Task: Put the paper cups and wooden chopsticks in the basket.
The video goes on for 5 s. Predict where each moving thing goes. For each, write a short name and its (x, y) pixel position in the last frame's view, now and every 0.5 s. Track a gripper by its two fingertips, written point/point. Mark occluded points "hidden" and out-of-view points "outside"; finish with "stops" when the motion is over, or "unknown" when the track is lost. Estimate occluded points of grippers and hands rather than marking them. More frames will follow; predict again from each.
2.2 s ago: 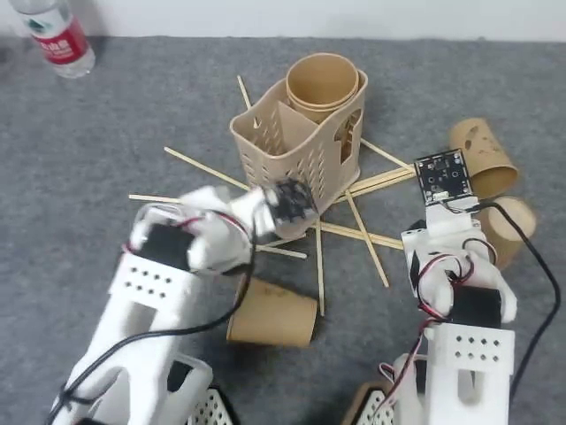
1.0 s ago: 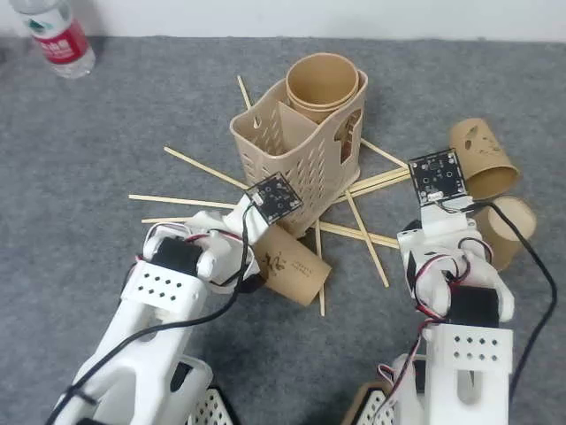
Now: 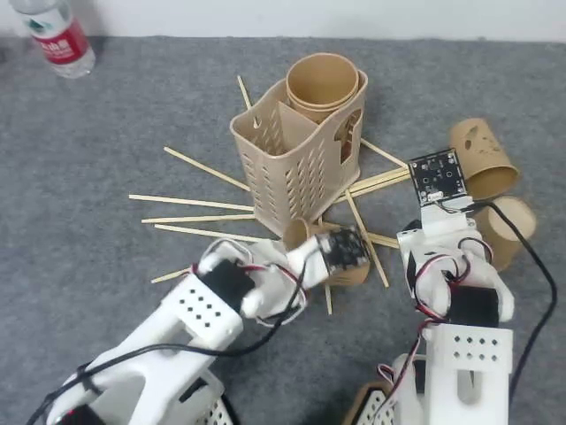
brown paper cup: (326, 253) (319, 211) (290, 208) (298, 267) (302, 302) (302, 302) (300, 305) (296, 315) (306, 312) (350, 223) (390, 195)
wooden chopstick: (322, 241) (323, 240) (323, 240) (323, 240) (323, 240) (323, 240) (323, 240) (323, 240) (326, 239) (342, 234) (346, 233)
left gripper: (302, 257)/(292, 289) (294, 205)/(285, 237) (270, 199)/(267, 225) (270, 196)/(273, 227) (286, 214)/(287, 250) (309, 245)/(304, 280) (309, 253)/(303, 285) (312, 268)/(299, 300) (321, 266)/(308, 291) (344, 196)/(331, 220) (362, 185)/(347, 217)
right gripper: (435, 223)/(416, 225) (435, 223)/(416, 225) (435, 223)/(416, 225) (433, 225)/(413, 227) (439, 226)/(420, 227) (460, 224)/(440, 224) (473, 223)/(454, 222) (473, 221)/(454, 220) (476, 220)/(456, 218) (488, 220)/(468, 217) (501, 226)/(481, 221)

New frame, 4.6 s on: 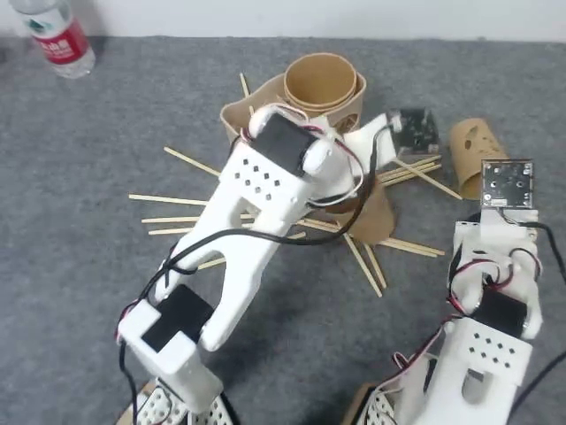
brown paper cup: (359, 205) (398, 193) (421, 184) stops
brown paper cup: (482, 158) (482, 158) (482, 158) (483, 157) (484, 155) (486, 152) (495, 149) (505, 142) (528, 129) (492, 81) (394, 51)
left gripper: (348, 182)/(336, 205) (366, 186)/(350, 220) (336, 169)/(339, 202) (260, 137)/(298, 155) (221, 131)/(266, 135) (181, 124)/(233, 115) (196, 139)/(250, 130) (205, 143)/(259, 134) (207, 146)/(262, 137) (151, 153)/(207, 135) (135, 175)/(182, 145)
right gripper: (490, 220)/(471, 217) (503, 227)/(483, 222) (503, 208)/(479, 206) (493, 172)/(464, 171) (499, 170)/(468, 162) (506, 168)/(473, 152) (508, 167)/(481, 151) (512, 161)/(487, 146) (531, 142)/(505, 128) (489, 91)/(452, 97) (410, 63)/(377, 86)

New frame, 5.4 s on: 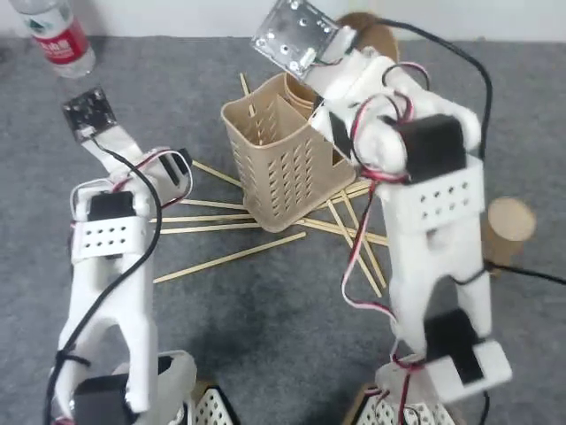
brown paper cup: hidden hidden (424, 183) (424, 183) (424, 183) (424, 184) (424, 190) (428, 204) (428, 205) (428, 207) (426, 179)
brown paper cup: (352, 51) (343, 53) (336, 54) (334, 56) (319, 83) stops
wooden chopstick: hidden hidden hidden (407, 158) (407, 158) (406, 158) (404, 159) (398, 163) (399, 162) (400, 161) (395, 158)
right gripper: (361, 58)/(329, 85) (353, 58)/(323, 85) (345, 56)/(314, 84) (334, 50)/(296, 79) (354, 67)/(313, 90) (465, 124)/(432, 132) (450, 163)/(421, 166) (448, 177)/(424, 179) (452, 183)/(431, 186) (457, 190)/(438, 194) (454, 167)/(434, 175)

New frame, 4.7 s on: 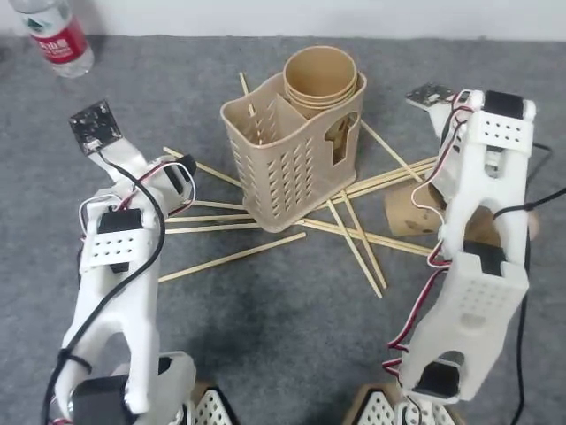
brown paper cup: (428, 207) (425, 161) (421, 115) (408, 82) (381, 72) (354, 61) (339, 63) (328, 69) (318, 75) stops
wooden chopstick: (401, 161) (391, 155) (382, 150) (376, 146) hidden hidden hidden hidden hidden hidden hidden
right gripper: (459, 193)/(440, 197) (450, 150)/(429, 160) (442, 107)/(418, 124) (426, 78)/(400, 100) (398, 70)/(372, 94) (370, 62)/(343, 88) (358, 56)/(327, 82) (351, 50)/(313, 76) (360, 60)/(319, 82) (438, 127)/(401, 140) (516, 195)/(483, 197)

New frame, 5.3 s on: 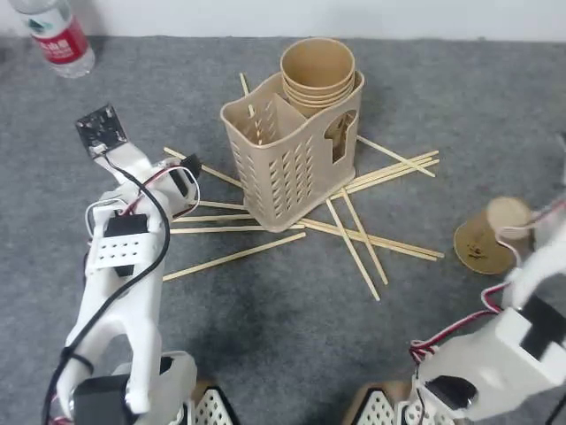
brown paper cup: (496, 236) (446, 210) (426, 199) (426, 199) (430, 189) (429, 126) (414, 38) (365, 29) (329, 54) (319, 68) (319, 73)
right gripper: (562, 236)/(532, 232) (527, 208)/(494, 203) (488, 199)/(454, 198) (455, 200)/(421, 203) (443, 191)/(414, 194) (434, 133)/(401, 144) (414, 51)/(376, 74) (370, 36)/(338, 61) (354, 42)/(317, 63) (360, 53)/(325, 58) (360, 77)/(336, 78)

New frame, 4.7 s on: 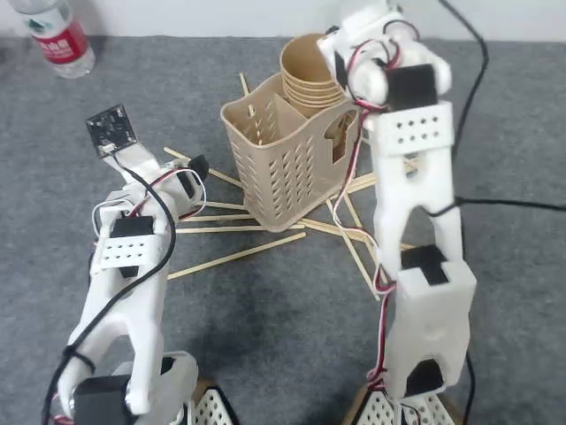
brown paper cup: (317, 76) (320, 81) (342, 99) (325, 113) (356, 106) (414, 124) (471, 142) (517, 156) hidden hidden (519, 158)
brown paper cup: (317, 82) (320, 88) (341, 104) (325, 119) (356, 110) (412, 127) (468, 145) (513, 158) hidden hidden (515, 160)
brown paper cup: (317, 71) (320, 75) (343, 93) (326, 107) (358, 101) (417, 120) (475, 138) (522, 153) hidden hidden (523, 154)
beige plastic basket: (294, 151) (298, 151) (318, 159) (304, 175) (336, 151) (383, 164) (430, 176) (467, 186) stops
stack of brown paper cups: (317, 89) (320, 94) (341, 110) (325, 125) (355, 114) (409, 131) (464, 148) (508, 162) hidden hidden (509, 164)
wooden chopstick: (345, 235) (345, 235) (338, 248) (332, 256) (348, 243) (356, 241) (365, 239) (372, 238) stops
wooden chopstick: (356, 218) (357, 218) (365, 225) (362, 231) (367, 232) (370, 231) (373, 230) stops
left gripper: (163, 189)/(205, 158) (163, 189)/(205, 158) (163, 189)/(205, 158) (163, 189)/(205, 160) (163, 189)/(205, 160) (170, 189)/(213, 163) (178, 189)/(222, 166) (184, 187)/(229, 169) (184, 181)/(233, 170) (168, 190)/(215, 175) (141, 209)/(184, 181)
right gripper: (363, 60)/(333, 58) (358, 89)/(338, 90) (378, 104)/(358, 109) (363, 113)/(345, 120) (400, 106)/(380, 109) (457, 128)/(437, 128) (513, 151)/(494, 147) (555, 163)/(531, 158) (532, 138)/(490, 140) (464, 161)/(422, 169) (364, 216)/(338, 229)

